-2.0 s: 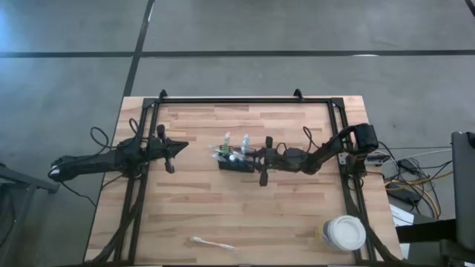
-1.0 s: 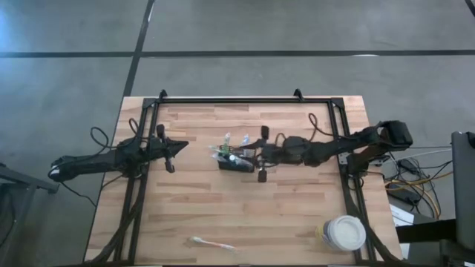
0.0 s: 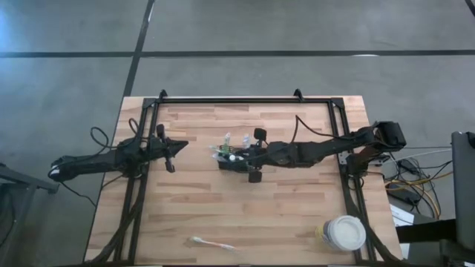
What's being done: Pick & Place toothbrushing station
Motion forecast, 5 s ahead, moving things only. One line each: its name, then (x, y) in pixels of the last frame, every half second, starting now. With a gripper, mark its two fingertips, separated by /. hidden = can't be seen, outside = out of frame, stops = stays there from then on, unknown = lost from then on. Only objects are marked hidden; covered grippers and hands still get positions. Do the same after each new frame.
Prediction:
white and pink toothbrush: (215, 243) (215, 243) (215, 243) (215, 243) (215, 243) (215, 243) (215, 243) (215, 243) (217, 240) (215, 234) (213, 190)
robot's left gripper: (188, 143)/(188, 143) (188, 143)/(188, 143) (188, 143)/(188, 144) (188, 145)/(189, 145) (189, 150)/(189, 150) (206, 183)/(206, 184) (216, 223)/(212, 233) (209, 240)/(204, 253) (211, 235)/(207, 245) (207, 233)/(207, 234) (204, 187)/(204, 188)
robot's right gripper: (235, 153)/(235, 153) (247, 149)/(247, 149) (297, 140)/(297, 140) (304, 141)/(304, 141) (301, 141)/(301, 141) (298, 143)/(298, 143) stops

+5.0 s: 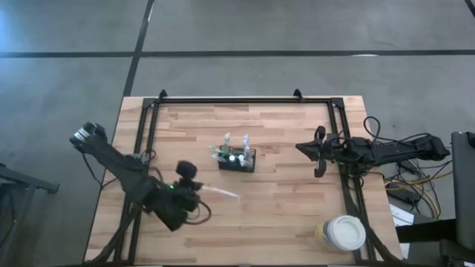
white and pink toothbrush: (213, 190) (212, 175) (211, 160) (211, 152) (214, 153) (215, 152) (218, 153) (223, 152) (232, 152) (253, 144) (252, 148)
robot's left gripper: (204, 187)/(204, 188) (196, 149)/(196, 150) (203, 140)/(202, 140) (211, 146)/(211, 147) (213, 147)/(213, 147) (214, 147)/(214, 147) (217, 147)/(217, 147) (218, 147)/(217, 147) (205, 142)/(205, 146) (192, 160)/(192, 161) (189, 152)/(189, 153)
robot's right gripper: (296, 146)/(296, 146) (280, 146)/(280, 146) (253, 149)/(254, 139) (234, 159)/(234, 146) (226, 163)/(226, 149) (226, 159)/(225, 150) (226, 158)/(226, 154) (227, 156)/(227, 156) (236, 155)/(236, 155) (258, 145)/(258, 145) (259, 149)/(259, 149)

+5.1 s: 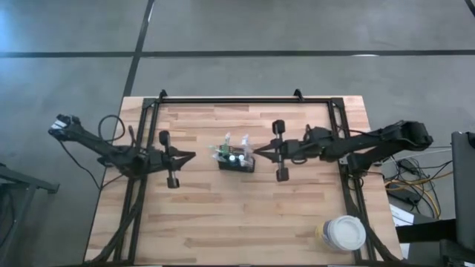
white and pink toothbrush: (250, 149) (232, 153) (223, 154) (222, 154) (218, 153) (212, 156) (216, 158) (221, 155) stops
robot's left gripper: (191, 150)/(192, 152) (208, 150)/(209, 160) (218, 143)/(220, 155) (220, 147)/(220, 149) (214, 145)/(214, 146) (206, 149)/(206, 150) (221, 156)/(221, 157) (228, 153)/(228, 154) (230, 150)/(230, 151) (231, 153)/(232, 153) (233, 156)/(234, 158)
robot's right gripper: (255, 151)/(255, 150) (234, 152)/(234, 152) (227, 153)/(227, 153) (227, 153)/(227, 153) (232, 152)/(232, 151) (257, 150)/(257, 145) (268, 144)/(268, 144) stops

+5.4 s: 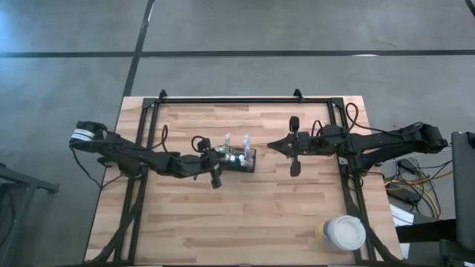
robot's left gripper: (232, 154)/(235, 162) (231, 153)/(234, 161) (222, 144)/(225, 153) (218, 161)/(218, 162) (221, 161)/(221, 161) (202, 144)/(202, 144) (182, 134)/(182, 134) (181, 142)/(181, 142) (185, 149)/(185, 149) stops
robot's right gripper: (268, 145)/(268, 145) (268, 145)/(268, 145) (268, 145)/(268, 145) (268, 145)/(268, 145) (267, 146)/(267, 145) (285, 138)/(285, 138) (308, 137)/(308, 136) (313, 141)/(313, 141) (306, 146)/(306, 146) (301, 149)/(301, 149) (302, 147)/(302, 147)

